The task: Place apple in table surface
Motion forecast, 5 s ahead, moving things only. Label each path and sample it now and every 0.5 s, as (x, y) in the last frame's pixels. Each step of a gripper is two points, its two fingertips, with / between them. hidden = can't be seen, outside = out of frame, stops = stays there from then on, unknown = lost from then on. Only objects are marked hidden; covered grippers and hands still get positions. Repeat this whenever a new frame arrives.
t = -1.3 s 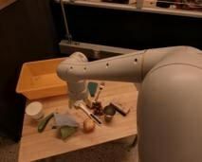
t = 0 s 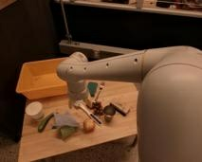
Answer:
red-yellow apple: (89, 125) (89, 125) (89, 125) (89, 125) (89, 125) (89, 125) (89, 125) (89, 125) (88, 123) (87, 120) (91, 113)
robot's right gripper: (70, 108)/(89, 106) (70, 108)/(89, 106) (72, 110)/(91, 108) (74, 117)/(93, 117) (75, 123)/(93, 123) (77, 126)/(95, 127) (76, 127)/(94, 128) (76, 128)/(94, 128) (78, 128)/(90, 129) (84, 127)/(85, 127) (87, 117)/(89, 117)

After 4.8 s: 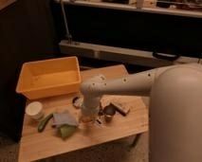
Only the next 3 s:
red-yellow apple: (86, 118) (98, 105) (110, 93) (115, 89) (116, 92) (115, 93) (112, 93)
robot's right gripper: (85, 122)/(87, 122) (94, 107)/(95, 107) (107, 95)/(108, 95) (115, 91)/(118, 92) (108, 93)/(122, 98) (105, 94)/(120, 99) (105, 92)/(120, 97)

